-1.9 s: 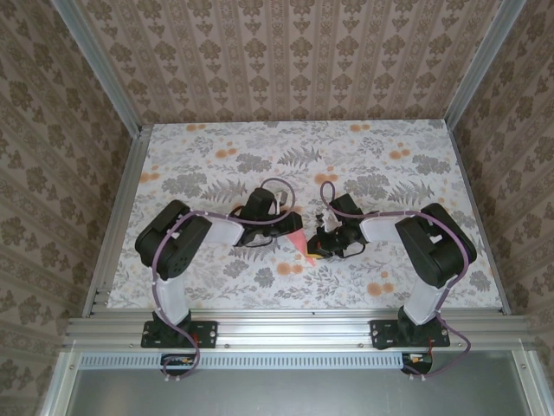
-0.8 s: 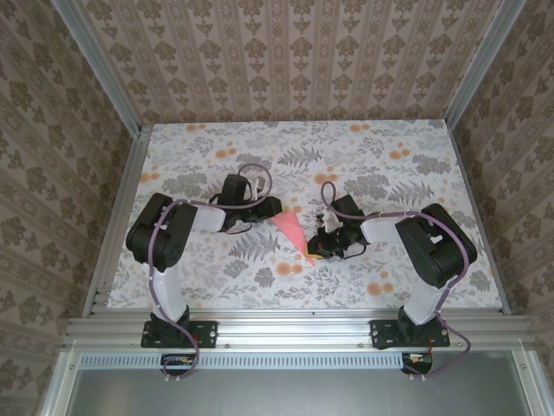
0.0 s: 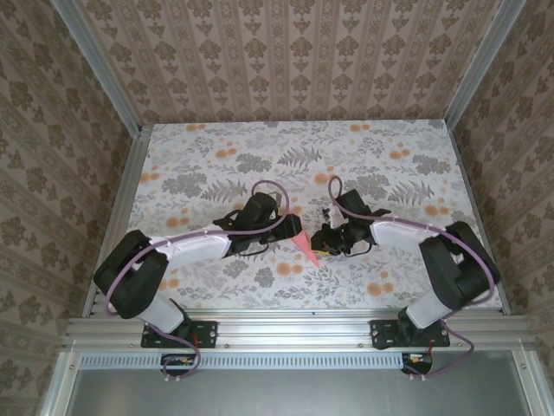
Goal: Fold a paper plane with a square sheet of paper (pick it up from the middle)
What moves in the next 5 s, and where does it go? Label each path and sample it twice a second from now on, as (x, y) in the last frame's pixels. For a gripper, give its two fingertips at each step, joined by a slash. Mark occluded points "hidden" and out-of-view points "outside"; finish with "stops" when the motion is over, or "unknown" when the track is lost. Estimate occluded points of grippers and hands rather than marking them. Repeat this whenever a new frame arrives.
pink folded paper plane: (293, 232) (294, 233) (295, 234) (294, 237) (292, 239) (291, 239) (291, 239) (291, 239) (307, 222) (315, 214) (315, 213)
robot's left gripper: (285, 229)/(298, 225) (284, 234)/(299, 229) (286, 238)/(295, 234) (282, 244)/(284, 243) (279, 244)/(281, 244) (279, 243)/(281, 242) (279, 242)/(281, 242) (278, 243)/(281, 242) (268, 236)/(278, 233) (256, 240)/(268, 236) (253, 239)/(265, 235)
robot's right gripper: (310, 249)/(313, 251) (315, 237)/(321, 239) (312, 240)/(319, 243) (308, 242)/(317, 245) (300, 243)/(310, 244) (293, 247)/(304, 248) (293, 252)/(300, 251) (296, 250)/(299, 249) (313, 229)/(313, 229) (317, 221)/(318, 221) (315, 223)/(320, 222)

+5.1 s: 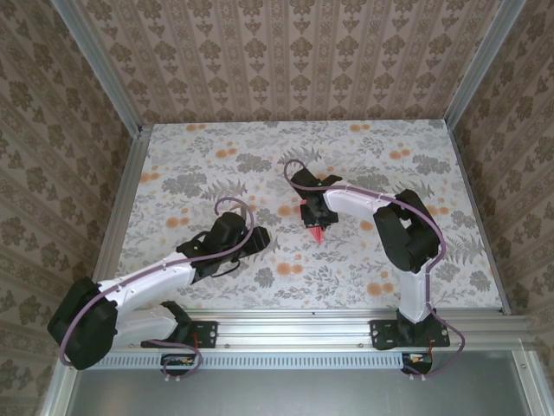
robot's left gripper: (253, 239)/(265, 235) (252, 239)/(265, 235) (250, 239)/(263, 234) (244, 241)/(259, 235) (228, 238)/(255, 230) (183, 223)/(213, 212) (155, 219)/(187, 209) (152, 213)/(183, 206) (164, 202)/(194, 200) (171, 196)/(200, 197) (166, 196)/(196, 196)
robot's right gripper: (315, 222)/(320, 222) (316, 225)/(320, 225) (315, 225)/(319, 225) (314, 225)/(321, 224) (316, 193)/(332, 192) (366, 190)/(402, 191) (385, 204)/(416, 209) (378, 187)/(409, 190) (374, 192)/(404, 194) stops

